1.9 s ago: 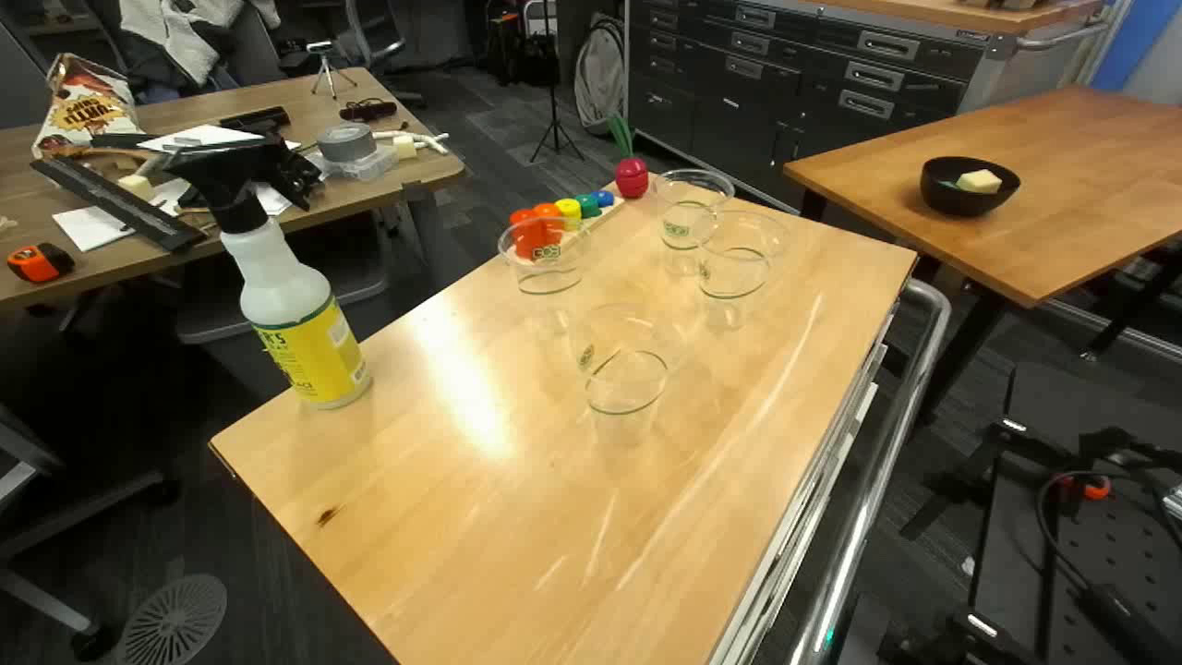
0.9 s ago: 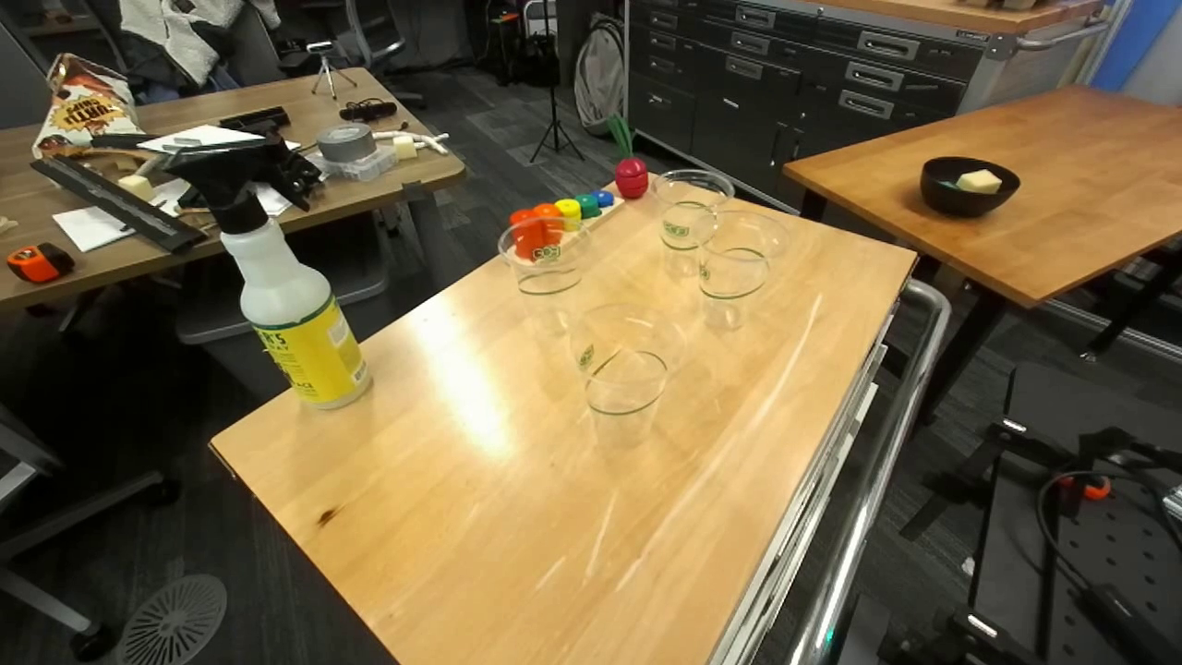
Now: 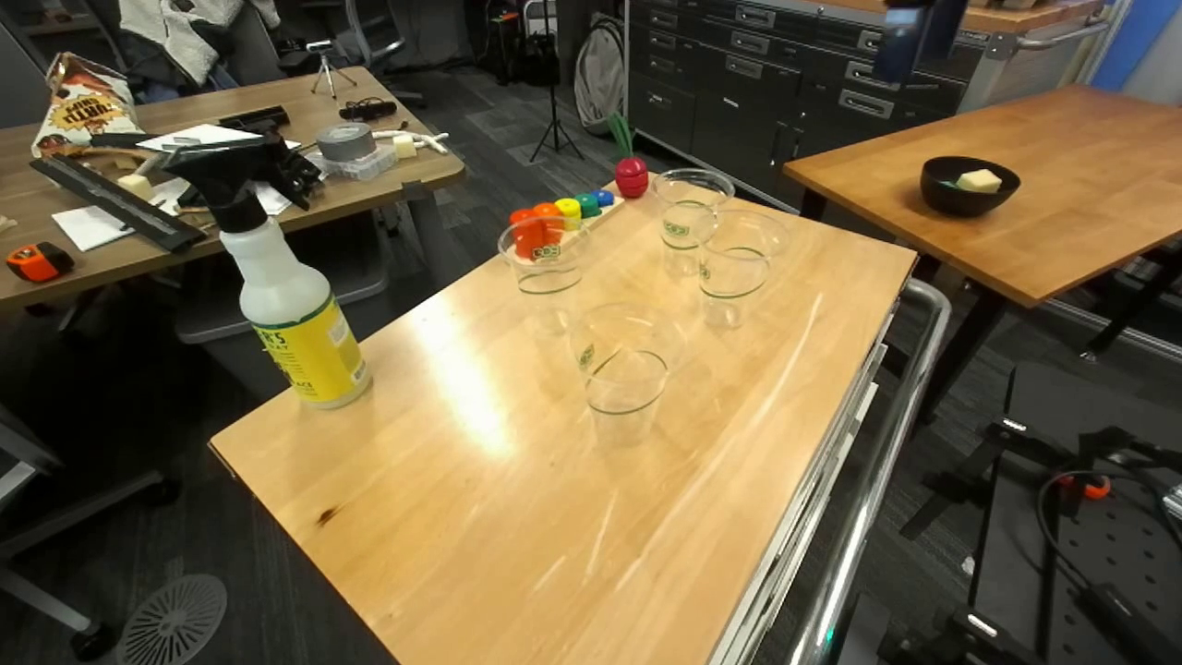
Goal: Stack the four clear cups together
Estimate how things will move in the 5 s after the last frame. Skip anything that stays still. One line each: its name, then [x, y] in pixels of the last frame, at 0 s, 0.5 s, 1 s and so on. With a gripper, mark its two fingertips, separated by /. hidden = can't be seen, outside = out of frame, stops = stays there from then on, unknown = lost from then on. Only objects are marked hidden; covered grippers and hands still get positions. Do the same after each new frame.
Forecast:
clear plastic cup: [735, 272] [735, 272] [735, 272] [737, 271] [765, 268] [792, 264] [786, 230] [730, 151] [689, 98] [690, 120] [690, 142]
gripper: [930, 63]/[893, 87] [832, 163]/[781, 193] [812, 201]/[759, 238] [805, 245]/[764, 272] [786, 266]/[776, 271] [806, 272]/[801, 274] [837, 200]/[832, 202] [758, 94]/[753, 95] [723, 81]/[718, 82] [735, 105]/[731, 106] [733, 127]/[729, 129]

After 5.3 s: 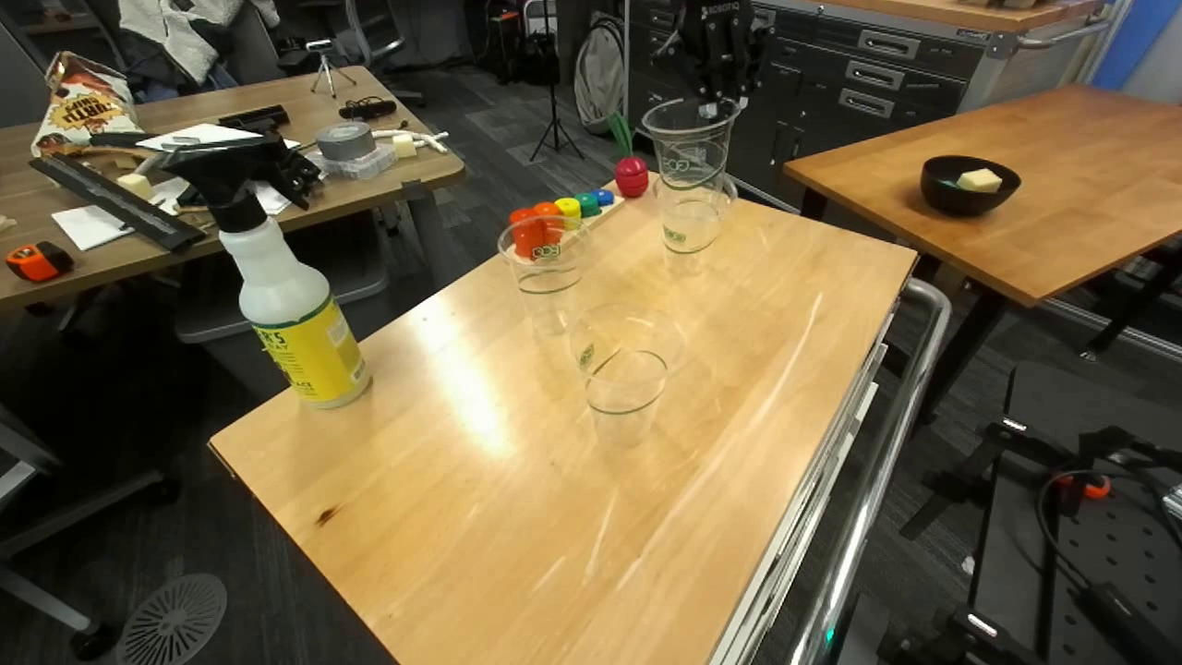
clear plastic cup: [691, 157] [700, 182] [710, 207] [713, 211] [711, 211] [710, 211] [715, 215] [699, 177] [676, 123] [653, 70] [597, 131]
clear plastic cup: [691, 222] [699, 219] [708, 216] [711, 216] [710, 216] [708, 216] [713, 220] [698, 183] [674, 130] [651, 77] [595, 140]
gripper: [728, 143]/[723, 144] [733, 168]/[729, 170] [738, 160]/[702, 174] [753, 141]/[695, 166] [765, 140]/[708, 165] [777, 163]/[720, 186] [765, 205]/[732, 216] [746, 215]/[742, 217] [749, 136]/[745, 138] [709, 36]/[704, 38] [636, 129]/[631, 131]

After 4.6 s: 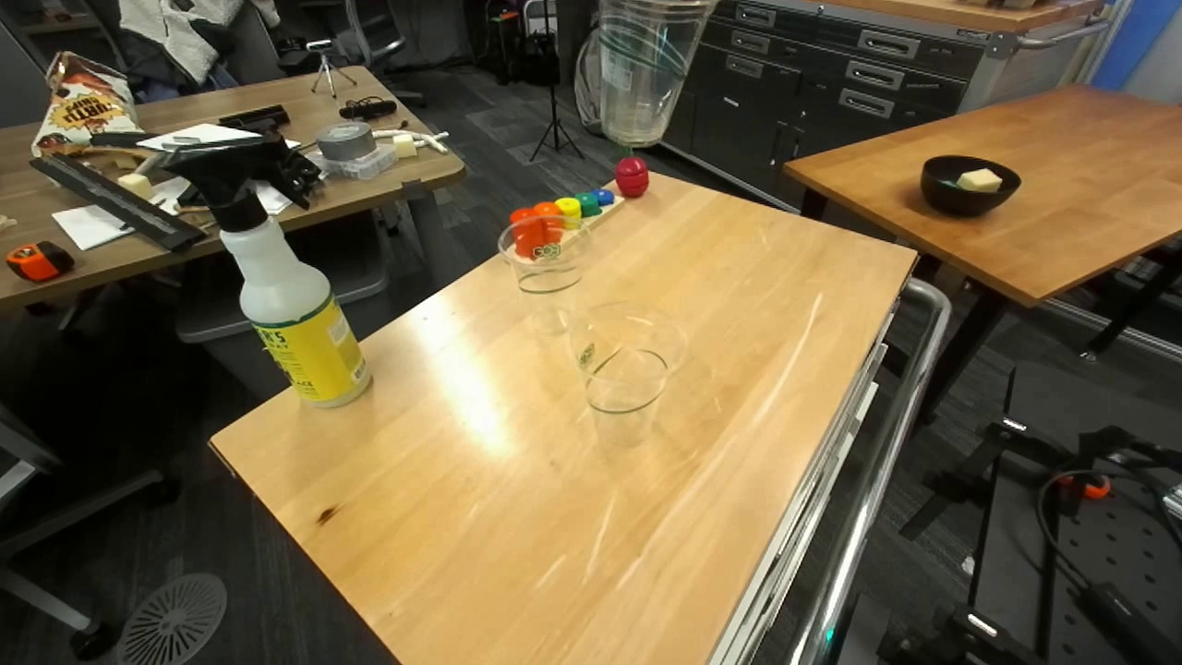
clear plastic cup: [648, 59] [584, 149] [549, 176] [548, 191] [556, 230] [565, 261] [570, 274] [587, 275] stops
clear plastic cup: [646, 66] [582, 158] [549, 183] [548, 198] [557, 237] [567, 267] [572, 278] [588, 279] stops
clear plastic cup: [547, 275] [547, 275] [547, 275] [549, 274] [559, 270] [568, 272] [573, 284] [588, 285] stops
gripper: [691, 45]/[685, 46] [623, 147]/[618, 149] [580, 167]/[575, 169] [586, 183]/[582, 185] [596, 205]/[587, 209] [602, 169]/[558, 194] [618, 146]/[556, 180] [632, 152]/[571, 186] [654, 157]/[593, 193] [672, 163]/[613, 199] [674, 179]/[614, 214]

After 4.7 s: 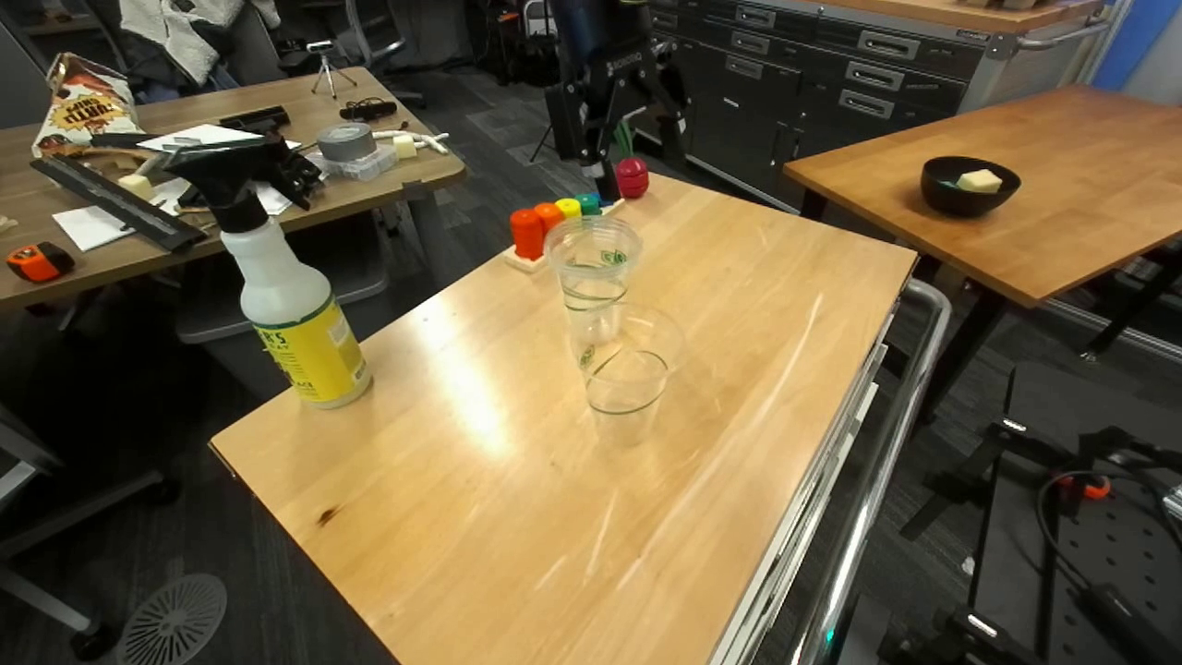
clear plastic cup: [593, 275] [593, 275] [593, 275] [593, 276] [590, 274] [600, 211] [664, 116] [654, 154] [652, 200] [654, 252] [657, 304]
clear plastic cup: [593, 281] [593, 281] [593, 281] [593, 282] [590, 280] [600, 218] [664, 125] [654, 163] [651, 208] [653, 260] [655, 311]
clear plastic cup: [593, 286] [593, 286] [593, 286] [593, 287] [590, 285] [600, 224] [664, 134] [654, 172] [651, 217] [652, 268] [653, 319]
gripper: [675, 167]/[616, 203] [671, 187]/[611, 221] [673, 214]/[616, 249] [651, 248]/[626, 263] [630, 253]/[623, 256] [638, 190]/[629, 193] [735, 52]/[725, 55] [721, 72]/[711, 73] [701, 176]/[692, 178] [690, 217]/[682, 220] [707, 277]/[701, 280]

